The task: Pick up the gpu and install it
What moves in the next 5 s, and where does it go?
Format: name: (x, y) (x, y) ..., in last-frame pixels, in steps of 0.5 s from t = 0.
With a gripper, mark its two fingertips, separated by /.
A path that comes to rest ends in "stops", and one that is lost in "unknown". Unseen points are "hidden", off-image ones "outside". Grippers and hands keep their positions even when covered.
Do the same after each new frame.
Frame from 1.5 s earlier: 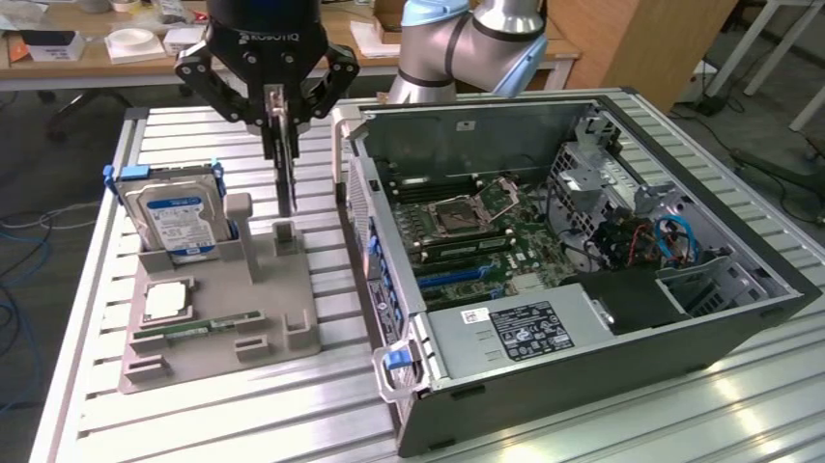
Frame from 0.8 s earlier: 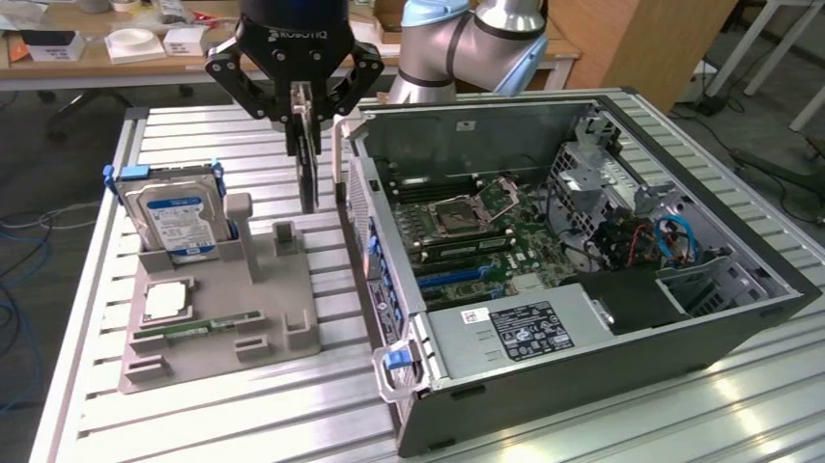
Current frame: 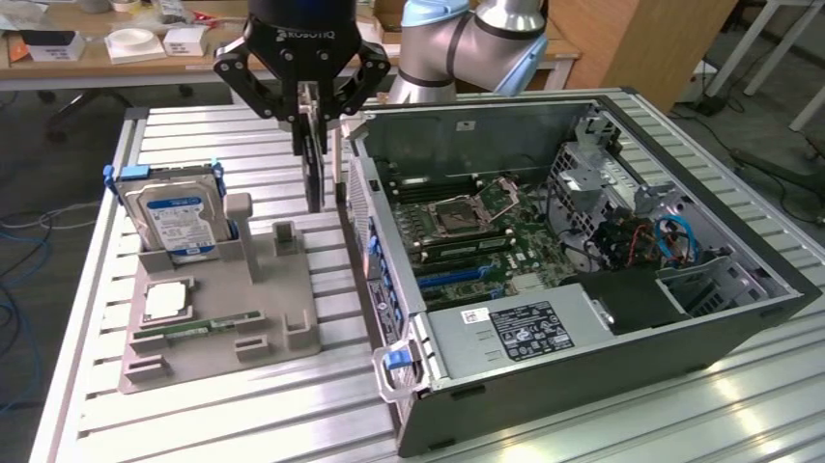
graphics card: (312, 148) (315, 148) (319, 147) (323, 147) (326, 147) (330, 147) (333, 147) (337, 146) (342, 145) (348, 145) (353, 145)
gripper: (318, 154)/(300, 155) (321, 154)/(304, 155) (325, 153)/(307, 155) (329, 153)/(311, 154) (331, 153)/(314, 154) (334, 153)/(317, 154) (337, 152)/(320, 153) (340, 152)/(323, 153) (347, 151)/(329, 152) (352, 151)/(335, 152) (356, 151)/(339, 152)

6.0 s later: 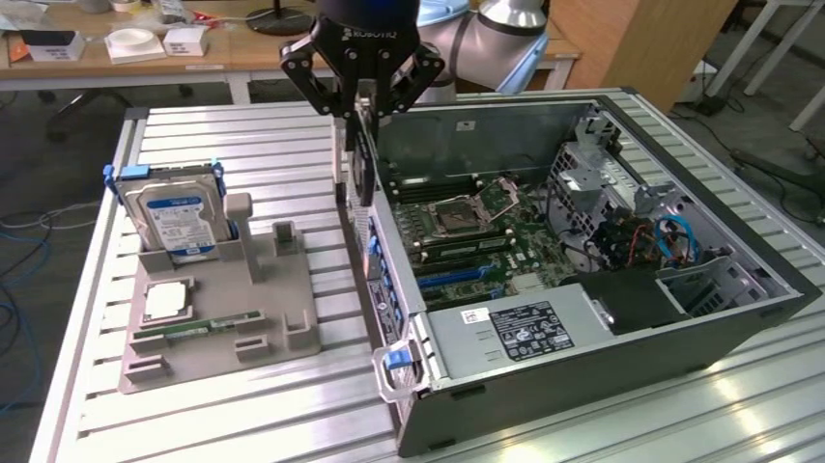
graphics card: (363, 144) (370, 144) (375, 143) (380, 143) (385, 143) (392, 143) (397, 142) (400, 141) stops
gripper: (366, 150)/(350, 151) (372, 149)/(355, 150) (377, 149)/(360, 150) (381, 148)/(365, 149) (386, 148)/(370, 149) (391, 147)/(375, 148) (397, 148)/(381, 149) (399, 149)/(384, 150) (403, 150)/(386, 151) stops

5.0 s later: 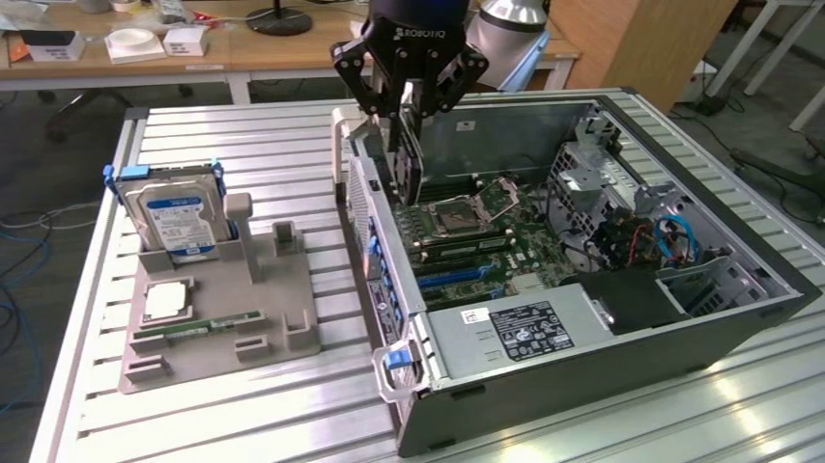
graphics card: (406, 141) (409, 141) (411, 141) (414, 141) (417, 141) (421, 141) (424, 141) (427, 140) (431, 140) (435, 139) (439, 139)
gripper: (406, 151)/(390, 152) (407, 151)/(391, 152) (409, 151)/(393, 152) (412, 150)/(396, 151) (416, 150)/(401, 151) (421, 149)/(405, 150) (425, 149)/(409, 150) (428, 149)/(413, 150) (432, 148)/(416, 149) (435, 148)/(420, 149) (440, 147)/(425, 149)

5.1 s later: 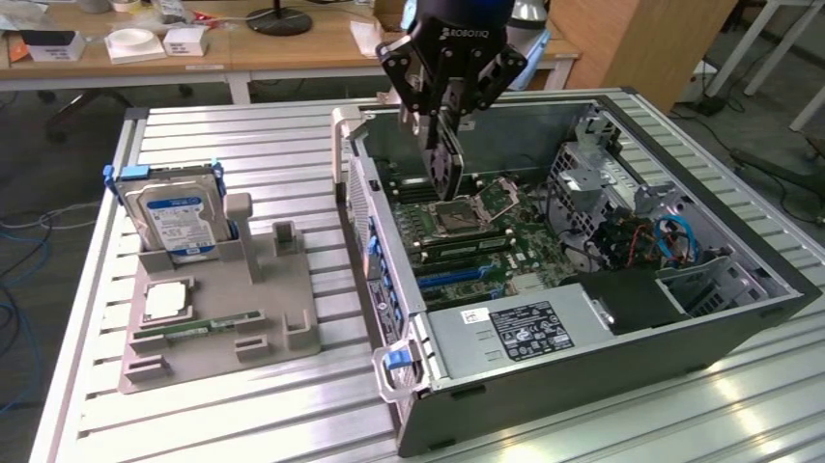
graphics card: (440, 139) (445, 139) (451, 138) (456, 138) (462, 137) (467, 137) (472, 136) (477, 136) (482, 135) (487, 135) (491, 135)
gripper: (441, 147)/(426, 148) (447, 147)/(432, 148) (452, 146)/(437, 147) (457, 146)/(442, 147) (463, 145)/(448, 146) (468, 145)/(454, 146) (473, 144)/(459, 145) (478, 144)/(464, 145) (483, 143)/(469, 144) (487, 143)/(473, 144) (492, 142)/(478, 143)

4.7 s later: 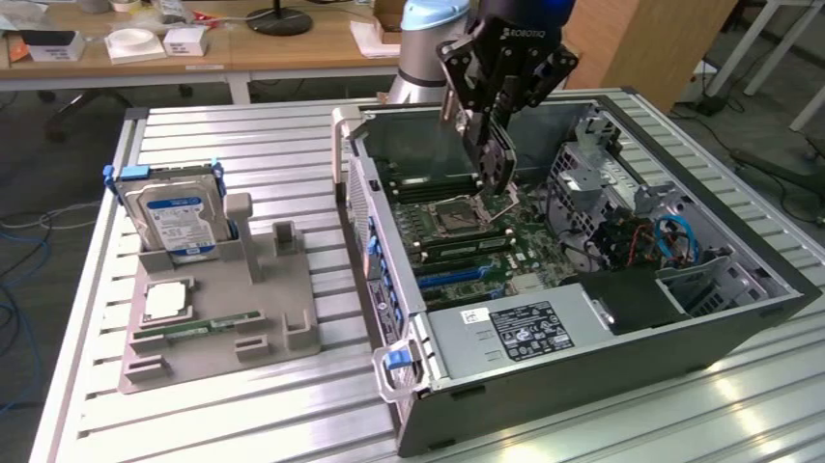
graphics card: (489, 135) (493, 135) (498, 134) (503, 134) (509, 132) (514, 132) (519, 132) (523, 131) (527, 131) stops
gripper: (489, 143)/(475, 144) (494, 142)/(480, 143) (500, 142)/(486, 143) (505, 141)/(491, 142) (510, 141)/(497, 142) (516, 140)/(502, 141) (521, 140)/(507, 141) (526, 139)/(513, 140) (531, 139)/(518, 139) (536, 138)/(523, 139) (542, 138)/(529, 138)

